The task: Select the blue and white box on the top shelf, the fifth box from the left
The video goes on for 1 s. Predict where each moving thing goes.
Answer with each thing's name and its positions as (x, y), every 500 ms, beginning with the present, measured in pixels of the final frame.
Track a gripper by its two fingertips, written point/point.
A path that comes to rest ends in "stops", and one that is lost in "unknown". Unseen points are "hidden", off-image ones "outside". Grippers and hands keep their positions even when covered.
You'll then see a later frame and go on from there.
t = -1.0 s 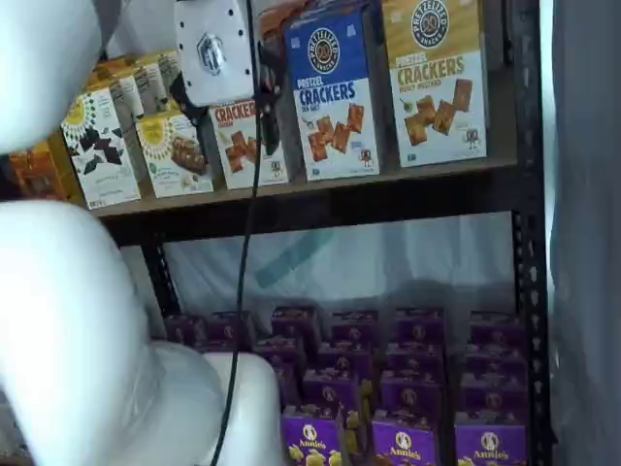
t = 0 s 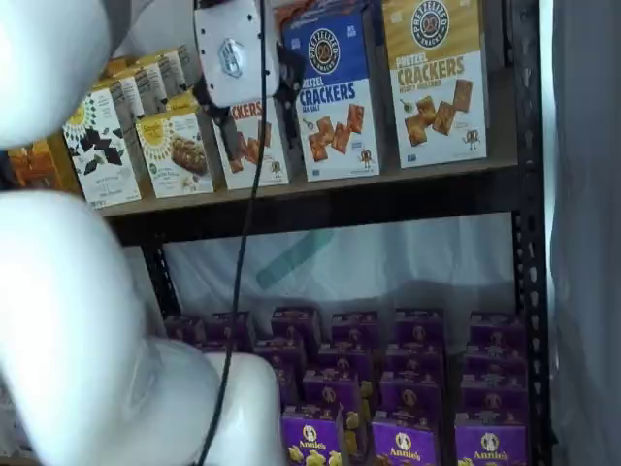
white gripper with black fingers: (234, 160)/(292, 148) (252, 122)/(304, 103) (255, 84)/(308, 65)

